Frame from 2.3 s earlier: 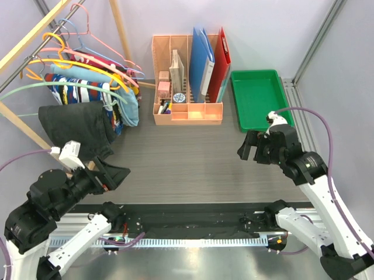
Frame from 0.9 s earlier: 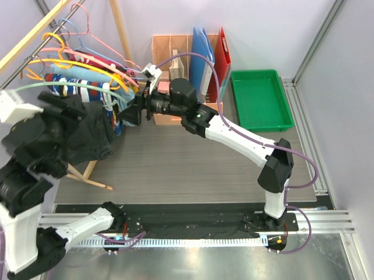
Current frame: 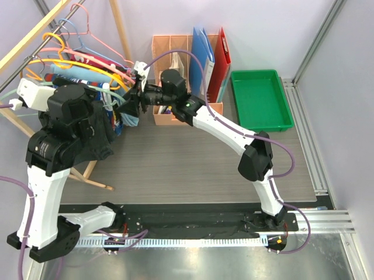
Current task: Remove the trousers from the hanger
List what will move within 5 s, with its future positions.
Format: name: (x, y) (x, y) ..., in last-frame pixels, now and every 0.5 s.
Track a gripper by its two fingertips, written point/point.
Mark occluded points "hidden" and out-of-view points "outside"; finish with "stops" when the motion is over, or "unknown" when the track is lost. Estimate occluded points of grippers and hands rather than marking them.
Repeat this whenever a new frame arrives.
black trousers: (77, 131) (75, 133) (73, 135) (70, 137) (62, 127) (72, 129) (89, 143) (106, 158) (116, 157) (126, 156) (127, 161)
mint green hanger: (61, 93) (58, 95) (56, 97) (54, 98) (57, 88) (64, 91) (78, 101) (98, 121) (111, 129) (117, 134) (116, 143)
robot's left gripper: (72, 102)/(81, 84) (71, 99)/(78, 82) (74, 88)/(75, 84) (73, 89)/(75, 85) (80, 81)/(82, 79) (104, 95)/(106, 94) (117, 104)/(119, 103) (121, 117)/(123, 114) (133, 122)/(133, 122) (137, 127)/(137, 127) (136, 135)/(136, 135)
robot's right gripper: (117, 111)/(121, 101) (111, 109)/(112, 102) (103, 115)/(104, 112) (100, 121)/(100, 119) (100, 120)/(101, 118) (108, 123)/(109, 121) (120, 137)/(122, 134) (141, 166)/(142, 164) (157, 195)/(165, 182) (187, 192)/(199, 170) (157, 186)/(167, 161)

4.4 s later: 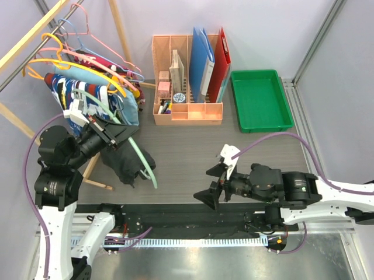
black trousers: (125, 155) (127, 160) (126, 165) (124, 168) (126, 167) (128, 166) (128, 166) (127, 166) (127, 167) (129, 168) (132, 155)
mint green hanger: (117, 132) (117, 140) (116, 146) (116, 148) (117, 148) (118, 149) (117, 149) (117, 149) (116, 149) (114, 147) (106, 146)
robot's left gripper: (137, 127)/(137, 126) (137, 134)/(137, 134) (135, 139)/(135, 138) (135, 139)/(135, 139) (134, 139)/(134, 139) (135, 139)/(135, 139) (135, 140)/(135, 140) (134, 140)/(134, 139) (133, 139)/(133, 139) (134, 141)/(134, 141) (129, 142)/(129, 142)
robot's right gripper: (193, 195)/(204, 173) (163, 189)/(173, 164) (146, 185)/(153, 160) (142, 186)/(146, 166) (145, 184)/(149, 164) (149, 184)/(153, 163) (150, 183)/(152, 163) (137, 180)/(143, 156) (131, 173)/(136, 159) (136, 159)/(137, 157) (144, 126)/(146, 124)

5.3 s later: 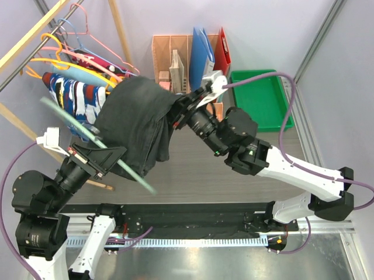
black trousers: (137, 123) (197, 86) (246, 109) (273, 115) (275, 106) (265, 97) (261, 93) stops
mint green hanger: (98, 145) (89, 156) (86, 159) (89, 160) (90, 157) (94, 153) (94, 152) (94, 154) (90, 156) (92, 157) (95, 158)
robot's left gripper: (124, 145)/(125, 145) (121, 154)/(121, 154) (117, 160)/(117, 160) (123, 167)/(123, 167) (122, 170)/(123, 170) (127, 164)/(127, 164) (127, 160)/(127, 160) (126, 159)/(127, 159) (122, 160)/(122, 160) (119, 151)/(119, 151) (119, 148)/(119, 148)
robot's right gripper: (157, 95)/(160, 94) (218, 45)/(221, 45) (245, 92)/(248, 92) (283, 100)/(286, 100) (282, 87)/(284, 88) (261, 78)/(263, 79) (252, 75)/(259, 77) (251, 82)/(269, 86) (230, 125)/(250, 128) (174, 205)/(185, 187) (142, 203)/(152, 183)

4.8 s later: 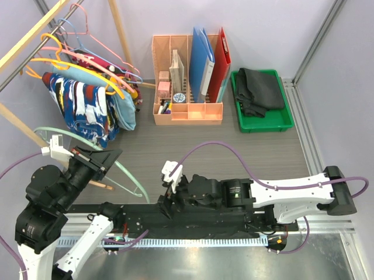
mint green hanger: (95, 159) (93, 156) (90, 152) (96, 138) (88, 120) (50, 121) (41, 117) (51, 117) (59, 118) (60, 117) (54, 111)
robot's left gripper: (120, 149)/(121, 149) (118, 148)/(118, 147) (114, 151)/(115, 148) (117, 161)/(120, 155) (97, 187)/(99, 193) (95, 197)/(98, 200) (94, 198)/(96, 202) (93, 154)/(96, 152) (88, 137)/(87, 128) (102, 117)/(101, 115) (100, 107)/(100, 107)
robot's right gripper: (153, 206)/(163, 185) (131, 193)/(137, 182) (131, 188)/(132, 186) (137, 178)/(139, 176) (130, 160)/(132, 158) (97, 155)/(98, 153) (88, 146)/(89, 144) (98, 149)/(99, 146) (105, 145)/(107, 142) (108, 147)/(110, 144) (107, 137)/(109, 134)

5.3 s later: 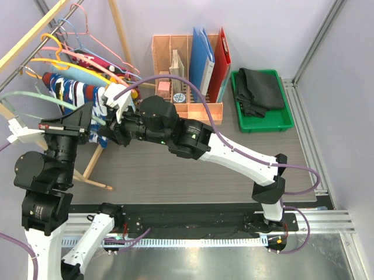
mint green hanger: (51, 107) (43, 107) (41, 108) (38, 113) (36, 122) (39, 127) (44, 129) (45, 130) stops
robot's left gripper: (90, 101)/(90, 101) (86, 99)/(86, 99) (79, 101)/(79, 100) (74, 104)/(74, 103) (68, 115)/(68, 115) (59, 140)/(58, 126) (73, 154)/(77, 143) (88, 125)/(92, 120) (99, 81)/(104, 65) (93, 80)/(98, 66) (98, 81)/(100, 76)
robot's right gripper: (99, 131)/(100, 128) (95, 128)/(97, 125) (90, 128)/(92, 125) (86, 130)/(88, 127) (82, 138)/(84, 135) (88, 151)/(104, 129) (140, 169)/(156, 148) (181, 188)/(197, 173) (185, 180)/(203, 166) (192, 175)/(210, 162) (197, 172)/(217, 159)

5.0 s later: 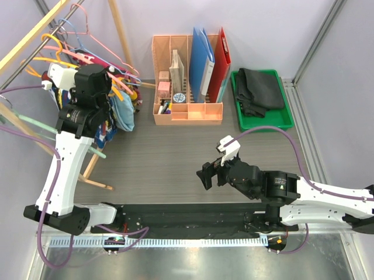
mint green hanger: (47, 132) (47, 134) (40, 135) (38, 131) (36, 129) (34, 129) (33, 129) (36, 133) stops
yellow hanger: (72, 71) (72, 71) (70, 73) (71, 70) (78, 76) (87, 85) (96, 94) (105, 107) (108, 112) (109, 113) (111, 113)
blue patterned trousers: (81, 108) (81, 108) (77, 107) (77, 105) (84, 110) (93, 119) (103, 127) (115, 136) (118, 140) (121, 139) (122, 138)
robot's left gripper: (98, 80)/(100, 76) (100, 75)/(100, 75) (99, 79)/(100, 79) (99, 75)/(99, 75) (99, 75)/(99, 75) (98, 84)/(98, 84) (109, 101)/(109, 101) (118, 114)/(119, 114) (120, 119)/(120, 119) stops
robot's right gripper: (198, 172)/(217, 159) (199, 172)/(218, 160) (198, 173)/(217, 161) (196, 173)/(215, 160) (193, 174)/(212, 162) (192, 174)/(211, 162) (188, 174)/(205, 158) (149, 158)/(164, 137) (134, 157)/(143, 130) (126, 147)/(136, 126) (124, 142)/(133, 124)

